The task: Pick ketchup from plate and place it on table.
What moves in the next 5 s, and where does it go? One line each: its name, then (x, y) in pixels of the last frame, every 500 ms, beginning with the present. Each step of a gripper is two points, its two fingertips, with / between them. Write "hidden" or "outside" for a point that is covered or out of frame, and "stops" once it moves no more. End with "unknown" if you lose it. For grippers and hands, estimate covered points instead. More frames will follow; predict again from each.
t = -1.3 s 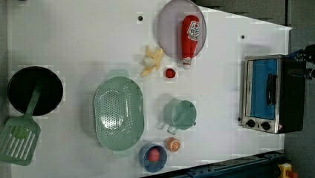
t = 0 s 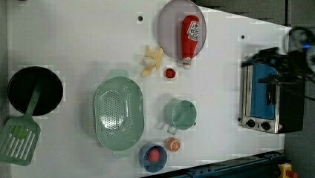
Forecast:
red plush ketchup bottle: (190, 40) (190, 40) (190, 40) (190, 40) (195, 39) (202, 37) (209, 37) (236, 52) (264, 67) (255, 84) (231, 91)
black robot gripper: (242, 65)/(258, 81) (213, 59)/(230, 67) (196, 45)/(212, 49) (180, 46)/(197, 46) (184, 43)/(201, 44) (190, 41)/(206, 42) (197, 39)/(213, 40) (223, 53)/(238, 54) (249, 66)/(264, 67) (240, 83)/(255, 84) (219, 89)/(233, 91)

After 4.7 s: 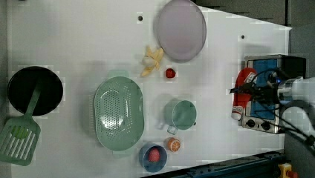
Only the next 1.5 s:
red plush ketchup bottle: (243, 92) (222, 90) (205, 98) (205, 98)
black robot gripper: (230, 91)/(244, 91) (211, 88)/(225, 90) (206, 91)/(218, 102) (223, 82)/(237, 94)

